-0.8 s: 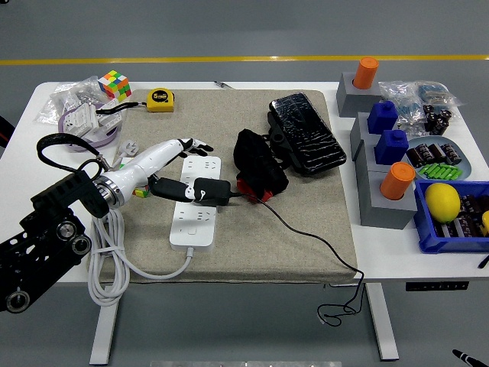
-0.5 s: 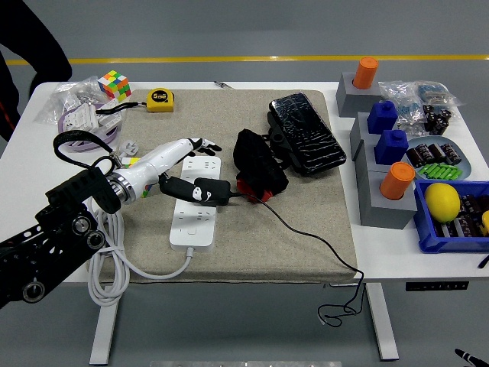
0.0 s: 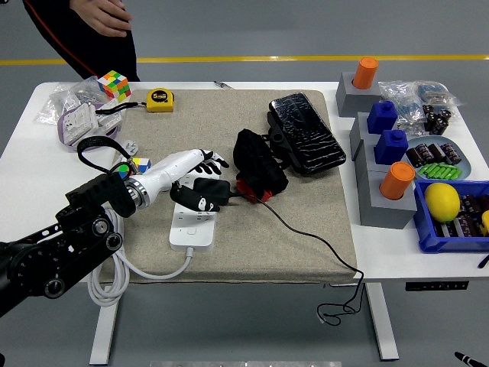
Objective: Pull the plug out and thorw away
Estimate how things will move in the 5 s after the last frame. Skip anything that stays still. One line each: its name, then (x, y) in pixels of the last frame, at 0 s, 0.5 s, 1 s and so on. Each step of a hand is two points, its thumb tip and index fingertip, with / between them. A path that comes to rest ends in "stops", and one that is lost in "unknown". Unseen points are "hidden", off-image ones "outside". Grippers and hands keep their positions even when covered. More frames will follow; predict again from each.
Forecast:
black power adapter plug: (212, 191) (212, 192) (219, 186) (232, 185) (264, 209) (264, 224) stops
left robot hand: (219, 209)/(228, 167) (216, 203)/(224, 175) (223, 197)/(228, 170) (235, 197)/(239, 169) (267, 222)/(270, 193) (267, 236)/(271, 209) (256, 207)/(254, 156) (229, 210)/(226, 159) (192, 242)/(197, 217) (182, 246)/(194, 226) (183, 253)/(194, 227)
human hand: (125, 7)/(132, 18) (203, 135)/(203, 151) (204, 136)/(204, 152) (205, 137)/(205, 153) stops

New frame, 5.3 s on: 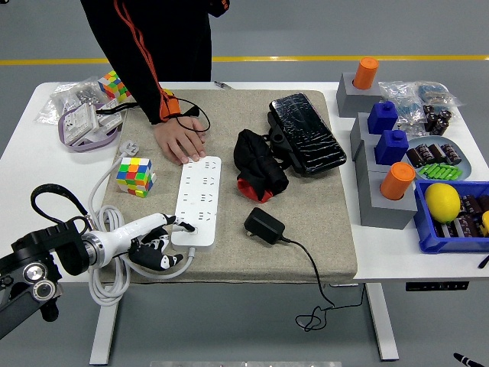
left robot hand: (183, 256)/(195, 230) (185, 241)/(196, 213) (185, 202)/(191, 170) (182, 171)/(177, 135) (183, 161)/(171, 125) (182, 162)/(169, 129) (180, 159)/(167, 128) (171, 151)/(157, 121) (153, 140)/(140, 109) (145, 137)/(138, 103) (143, 137)/(138, 103)
right robot hand: (463, 365)/(453, 355) (463, 365)/(453, 354) (463, 365)/(453, 353) (463, 365)/(454, 354) (461, 365)/(454, 359) outside outside (472, 365)/(465, 358) (464, 365)/(457, 346) (457, 365)/(452, 343) (458, 365)/(455, 341)
human hand: (205, 141)/(205, 156) (204, 141)/(204, 156) (141, 103)/(137, 108) (14, 25)/(2, 14) outside outside outside outside outside outside outside

